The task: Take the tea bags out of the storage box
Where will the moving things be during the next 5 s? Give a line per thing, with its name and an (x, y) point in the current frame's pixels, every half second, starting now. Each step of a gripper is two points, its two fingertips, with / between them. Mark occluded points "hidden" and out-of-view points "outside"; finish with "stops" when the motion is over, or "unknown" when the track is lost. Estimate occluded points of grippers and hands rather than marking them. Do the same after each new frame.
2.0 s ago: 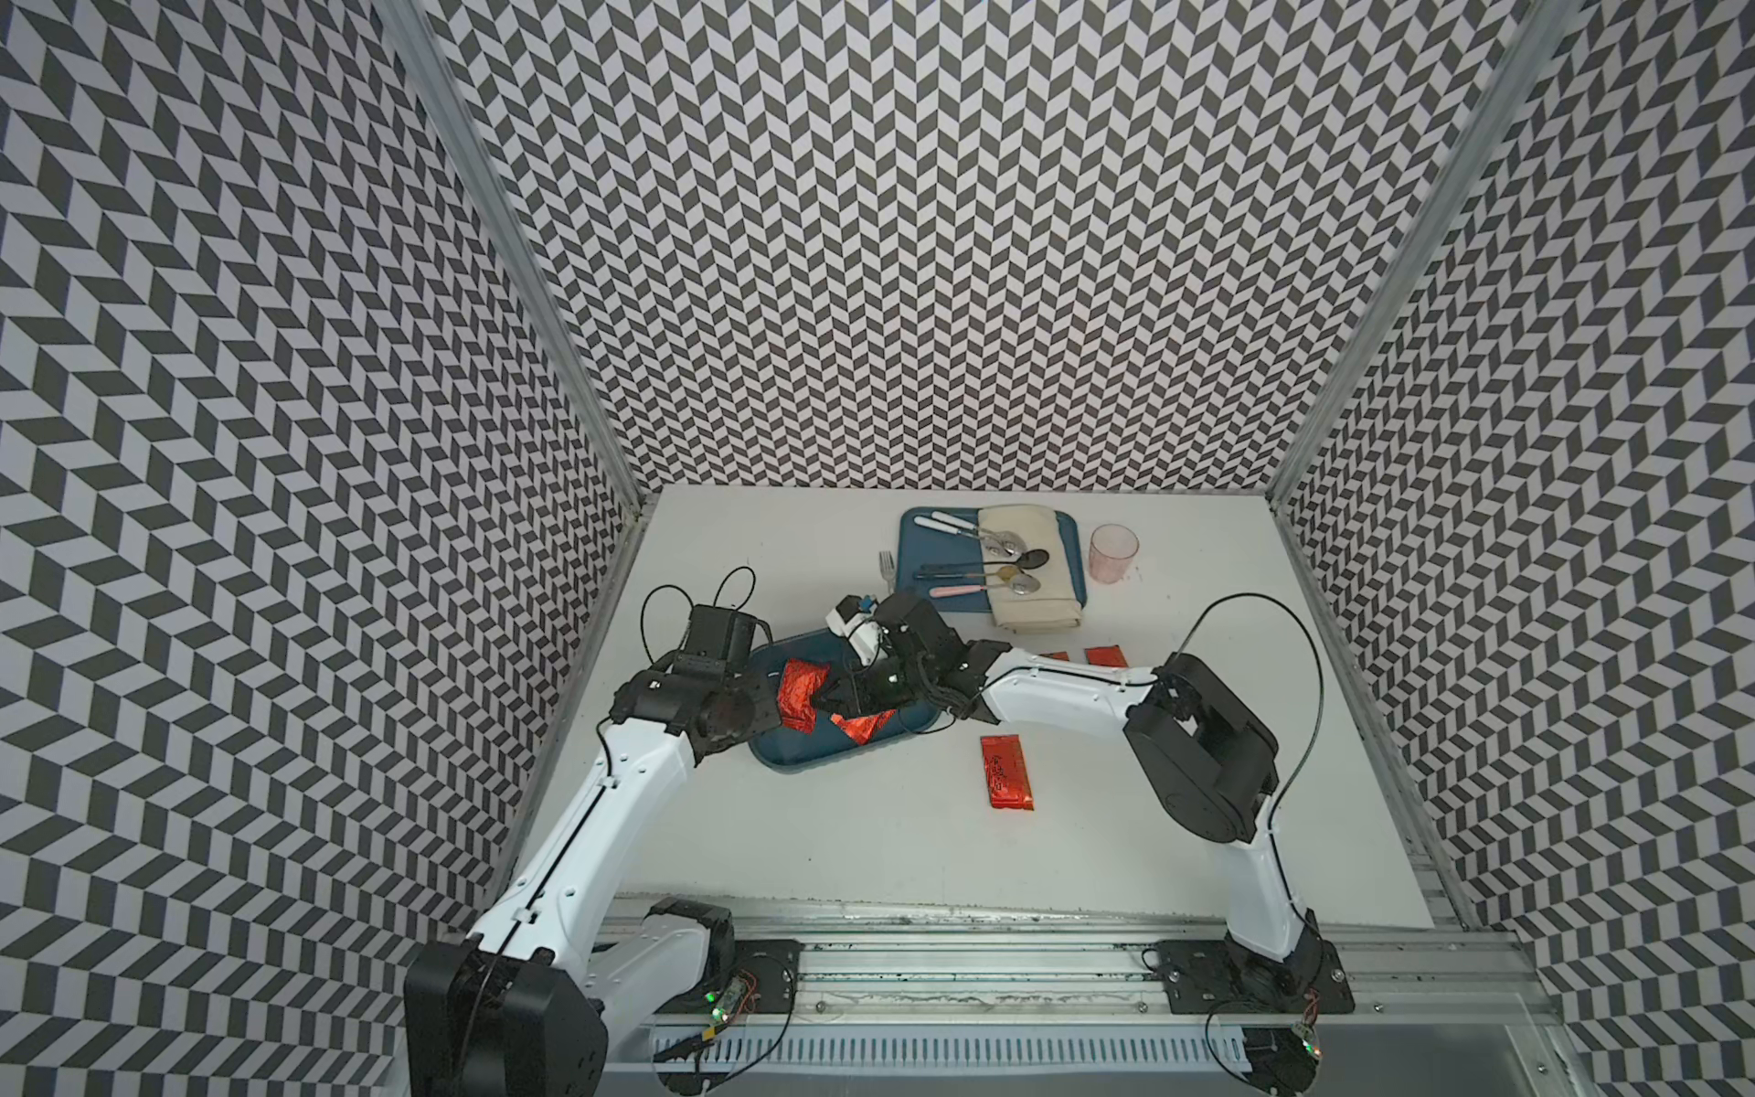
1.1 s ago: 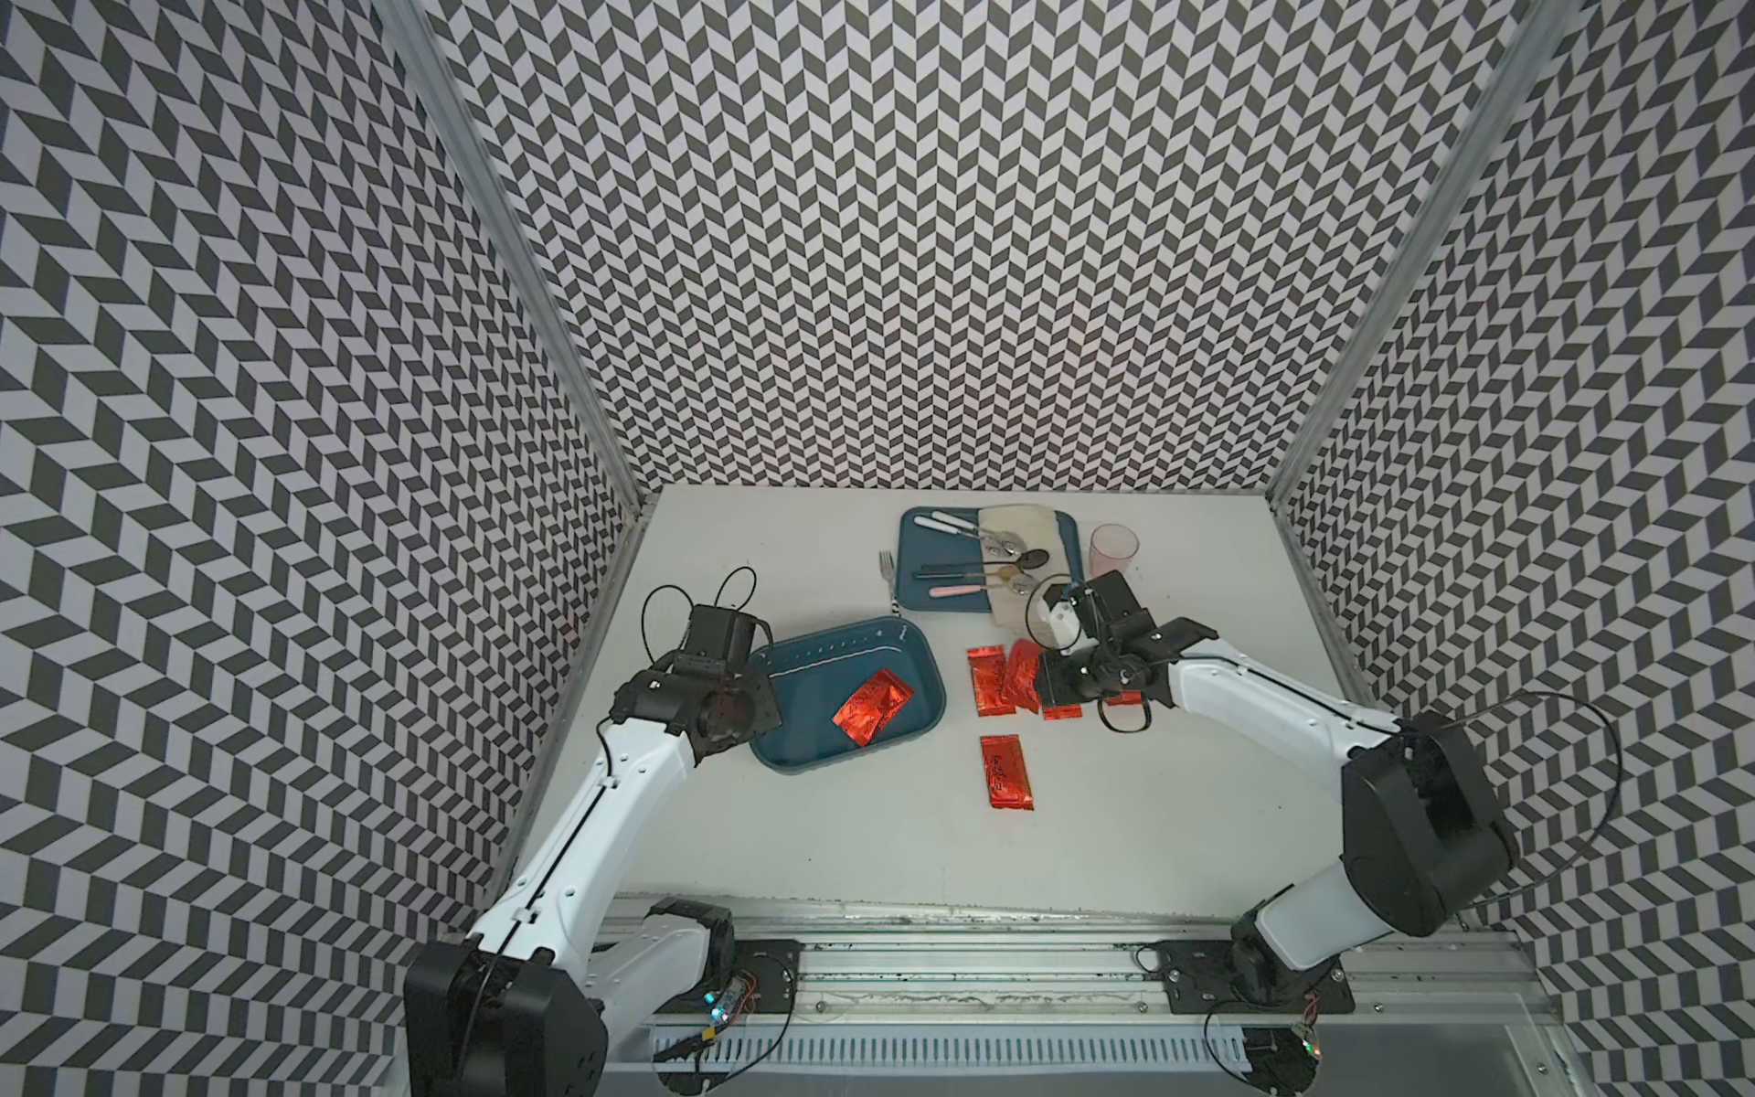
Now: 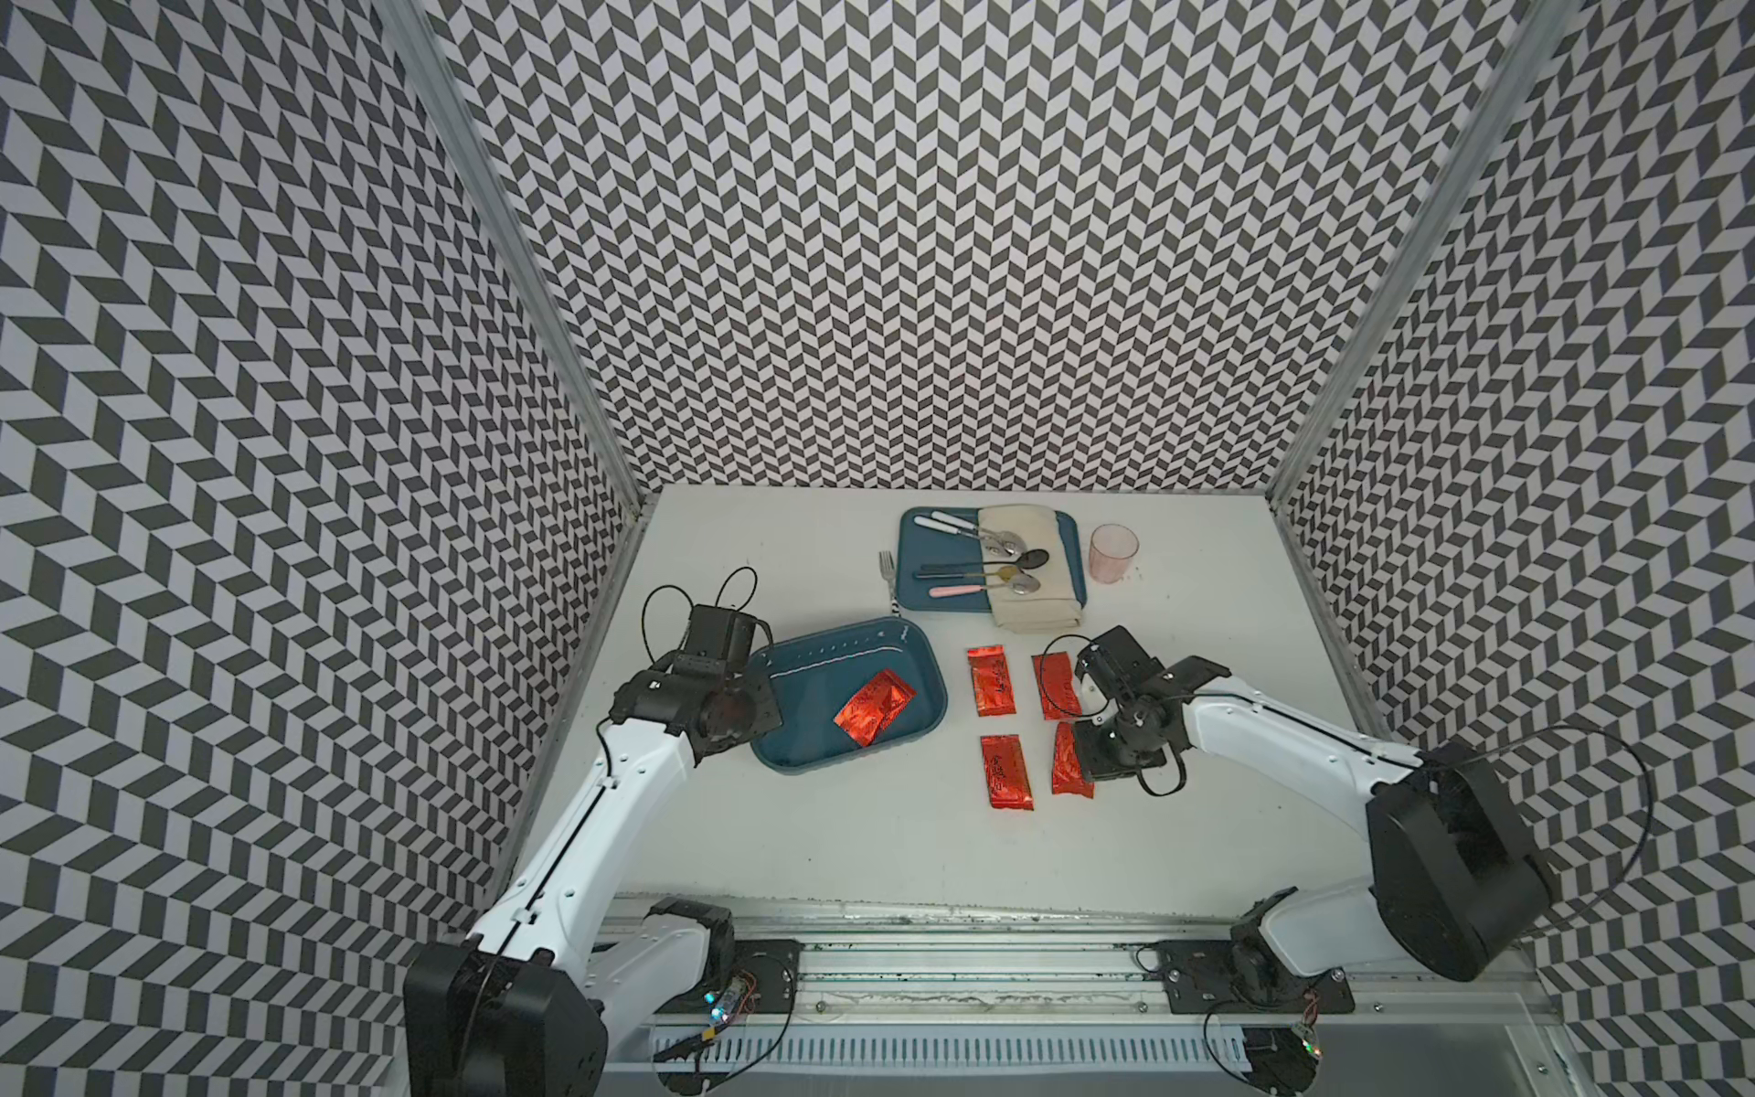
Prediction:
robot's right gripper: (1087, 769)/(1088, 769) (1082, 781)/(1083, 780) (1079, 781)/(1107, 775) (1041, 751)/(1099, 741) (1038, 778)/(1088, 766) (1048, 777)/(1087, 767) (1053, 772)/(1092, 764) (1051, 773)/(1103, 764) (991, 665)/(1036, 654) (857, 711)/(878, 670) (881, 710)/(875, 664)

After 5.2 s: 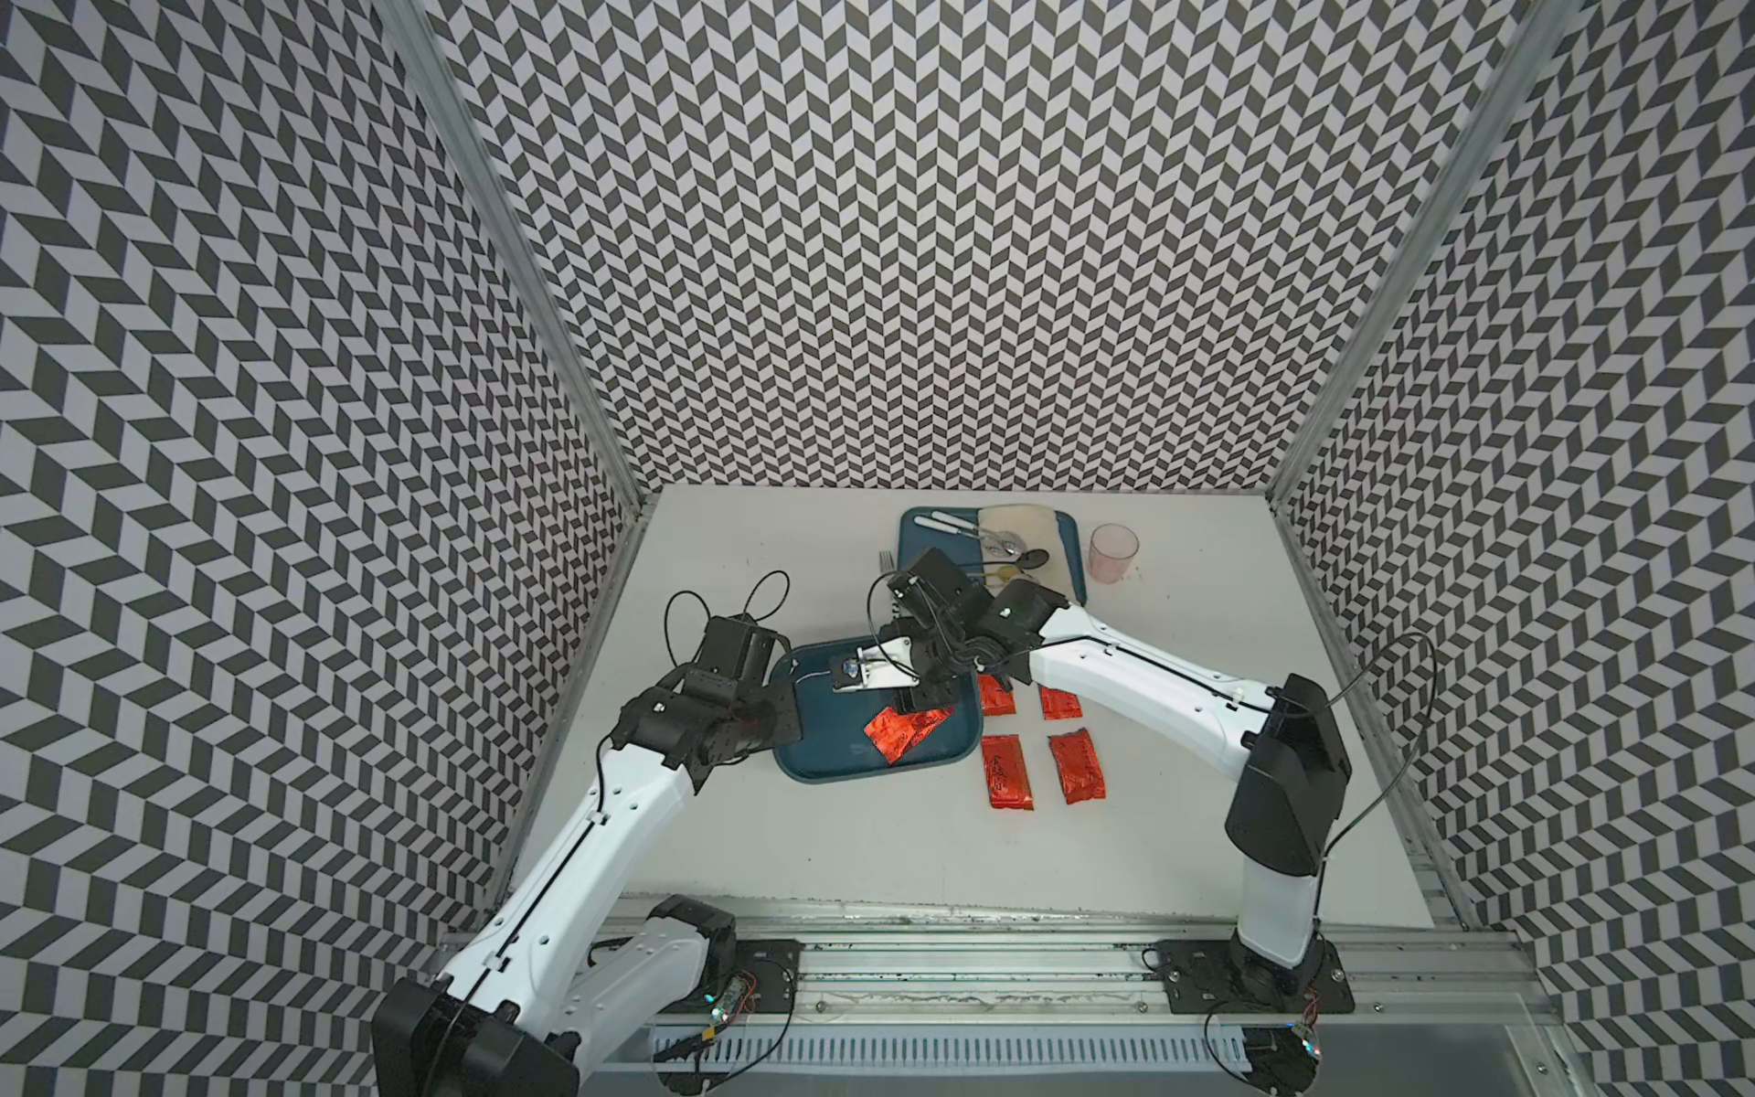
red tea bag: (908, 730) (905, 736) (907, 742) (905, 697) (902, 640) (1001, 650) (1106, 737) (1137, 750) stops
robot's right gripper: (889, 703)/(880, 658) (894, 723)/(878, 675) (899, 730)/(889, 701) (897, 713)/(896, 712) (898, 625)/(899, 623) (1058, 603)/(1059, 603) (1120, 720)/(1121, 720) (1151, 735)/(1153, 736) (1146, 734)/(1148, 734) (1129, 730)/(1173, 739) (1110, 686)/(1163, 690)

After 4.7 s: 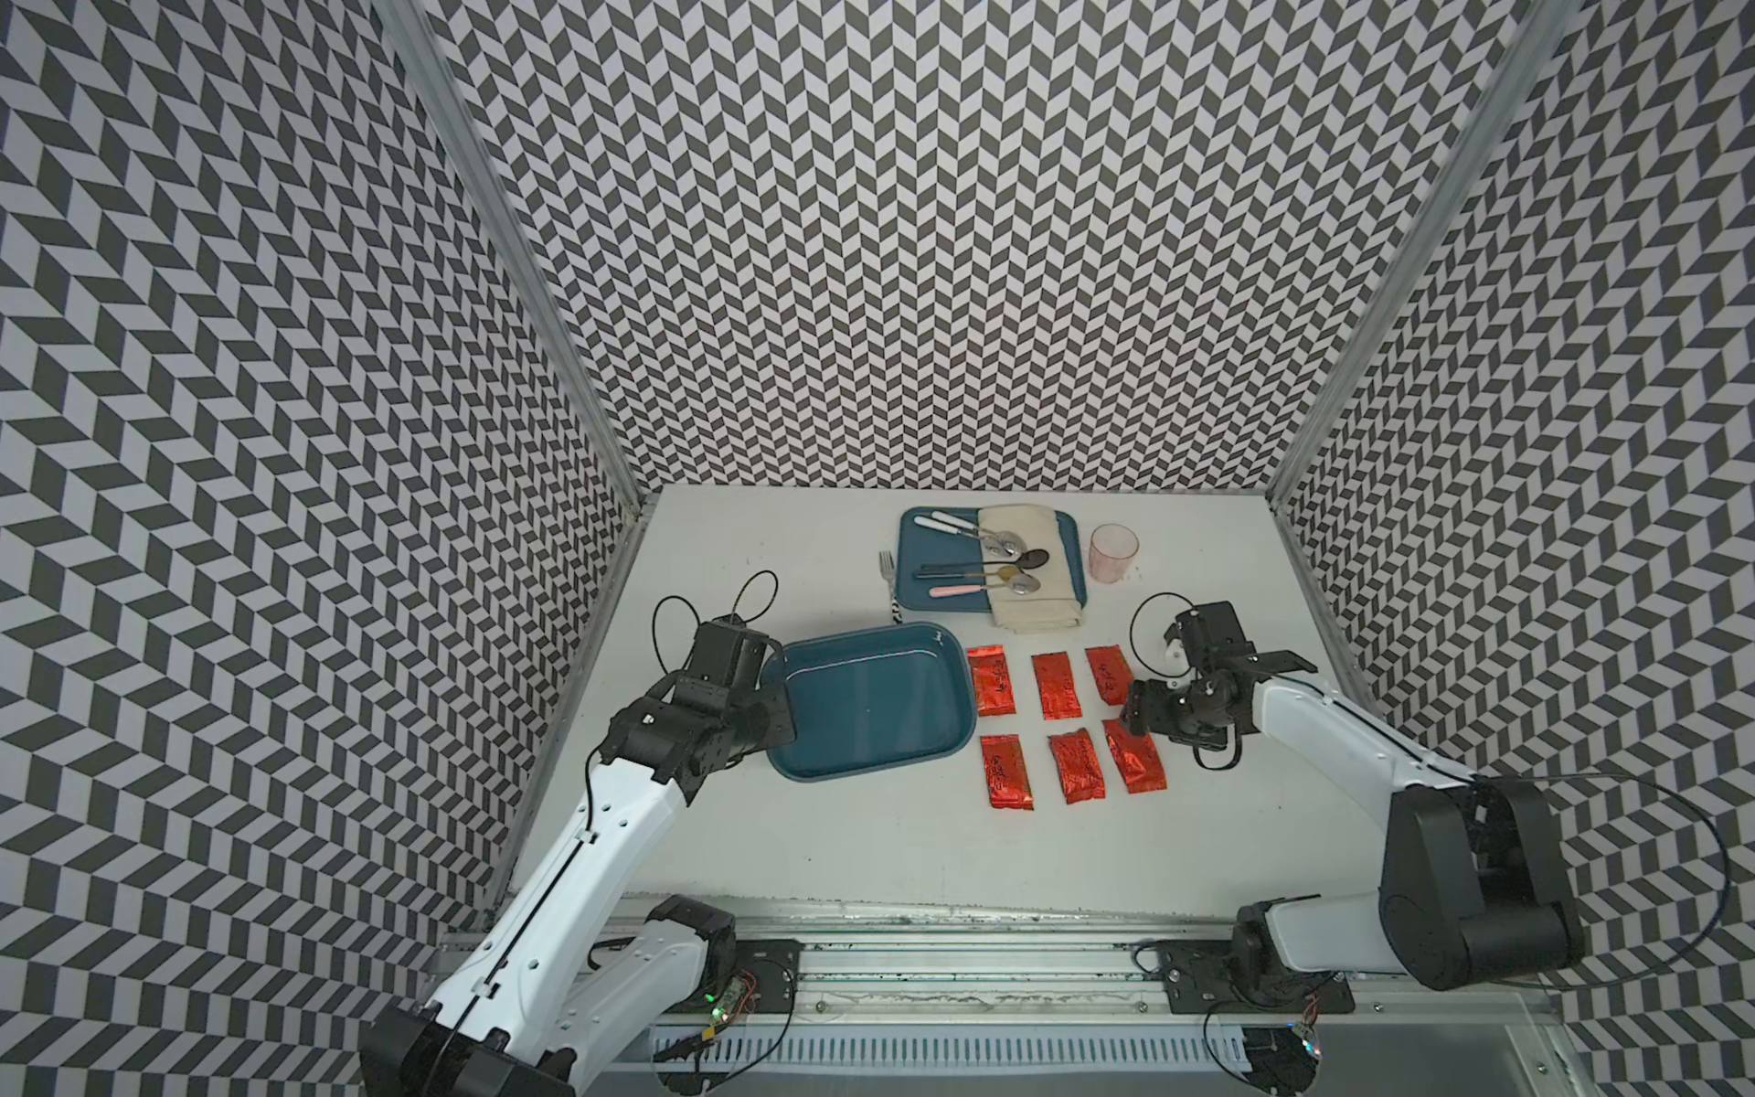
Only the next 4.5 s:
robot's left gripper: (773, 714)/(777, 713) (772, 714)/(777, 713) (772, 714)/(777, 713) (759, 721)/(763, 719) (749, 717)/(753, 714) (734, 740)/(784, 706) (721, 657)/(795, 639) (671, 671)/(745, 650) (689, 633)/(760, 623) (695, 629)/(764, 621)
robot's right gripper: (1120, 722)/(1173, 732) (1103, 689)/(1163, 684) (1104, 709)/(1166, 695) (1102, 620)/(1166, 609) (1097, 610)/(1157, 602) (1096, 619)/(1159, 612) (1156, 656)/(1230, 662) (1176, 655)/(1251, 670) (1177, 622)/(1250, 634) (1171, 615)/(1242, 625)

